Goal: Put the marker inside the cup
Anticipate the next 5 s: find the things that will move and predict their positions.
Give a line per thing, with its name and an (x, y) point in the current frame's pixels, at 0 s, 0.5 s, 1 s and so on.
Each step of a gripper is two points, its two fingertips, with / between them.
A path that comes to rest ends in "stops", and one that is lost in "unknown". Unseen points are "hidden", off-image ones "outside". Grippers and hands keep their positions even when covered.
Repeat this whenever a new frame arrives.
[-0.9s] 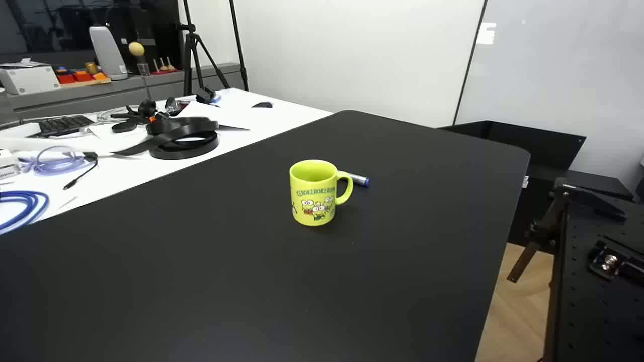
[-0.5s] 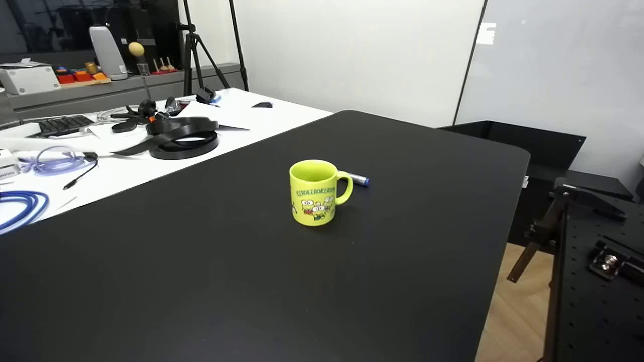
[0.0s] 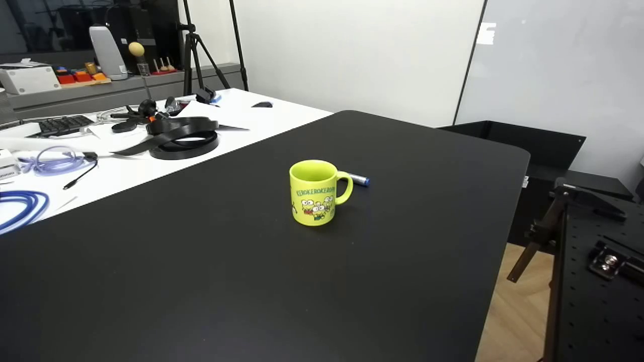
gripper: outside outside outside (389, 12)/(366, 16) (361, 68)/(340, 74) (352, 90)/(332, 98) (346, 116)/(327, 125) (346, 151)/(331, 165) (348, 165)/(335, 180) (345, 170)/(337, 179) (343, 172)/(340, 176)

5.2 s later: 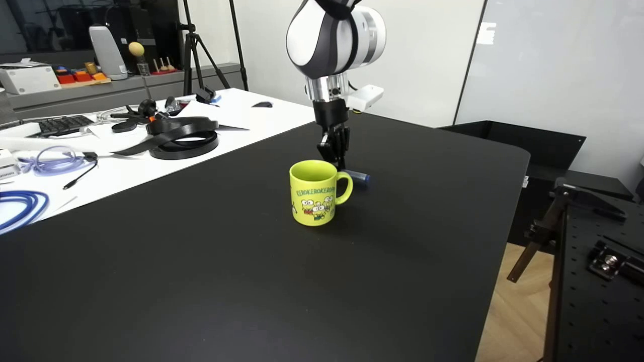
blue and grey marker: (342, 172) (326, 140) (316, 122) (288, 119) (258, 115) (256, 112) (247, 105) (250, 132) (283, 137) (289, 151) (297, 165)
gripper: (342, 171)/(339, 174) (323, 137)/(320, 141) (319, 113)/(316, 116) (282, 118)/(279, 122) (255, 109)/(250, 114) (254, 107)/(249, 112) (245, 98)/(240, 103) (246, 125)/(241, 131) (280, 130)/(274, 136) (285, 144)/(280, 151) (291, 148)/(280, 162)

